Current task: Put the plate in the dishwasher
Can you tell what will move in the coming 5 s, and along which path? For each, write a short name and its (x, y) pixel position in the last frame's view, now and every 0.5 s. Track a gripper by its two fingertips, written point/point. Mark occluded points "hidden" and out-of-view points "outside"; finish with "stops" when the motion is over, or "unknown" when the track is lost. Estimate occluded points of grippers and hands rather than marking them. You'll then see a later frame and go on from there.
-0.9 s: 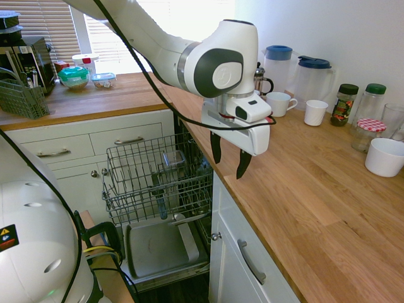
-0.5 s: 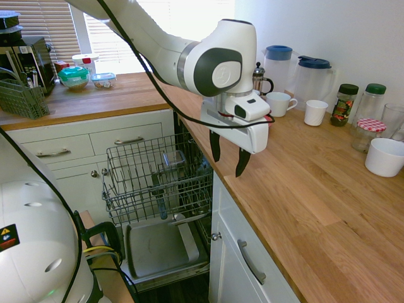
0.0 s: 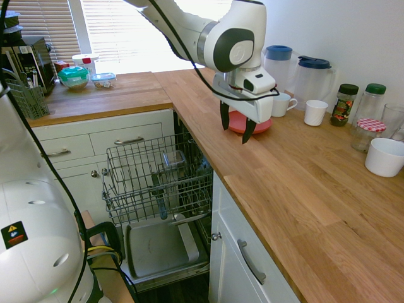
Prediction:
red plate: (247, 122) (247, 122) (247, 122) (247, 122) (247, 122) (247, 120) (246, 115) (244, 110) (232, 107) (203, 105) (174, 104)
gripper: (245, 142)/(228, 129) (259, 130)/(244, 116) (266, 133)/(253, 119) (268, 134)/(255, 120) (268, 136)/(255, 121) (267, 135)/(257, 123) (265, 133)/(260, 127) (263, 129)/(263, 129) (255, 101)/(255, 101) (210, 84)/(210, 84) (179, 87)/(179, 87)

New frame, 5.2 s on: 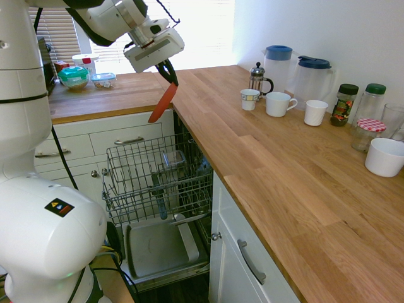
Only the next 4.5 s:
red plate: (163, 103) (146, 118) (147, 129) (145, 135) (141, 143) (143, 151) (143, 157) (144, 161) (145, 164) (145, 165)
gripper: (176, 84)/(176, 84) (150, 96)/(150, 96) (147, 109)/(147, 109) (141, 112)/(141, 112) (138, 123)/(138, 123) (138, 129)/(138, 129) (140, 139)/(140, 139) (143, 143)/(143, 143) (143, 142)/(143, 144) (143, 140)/(140, 147)

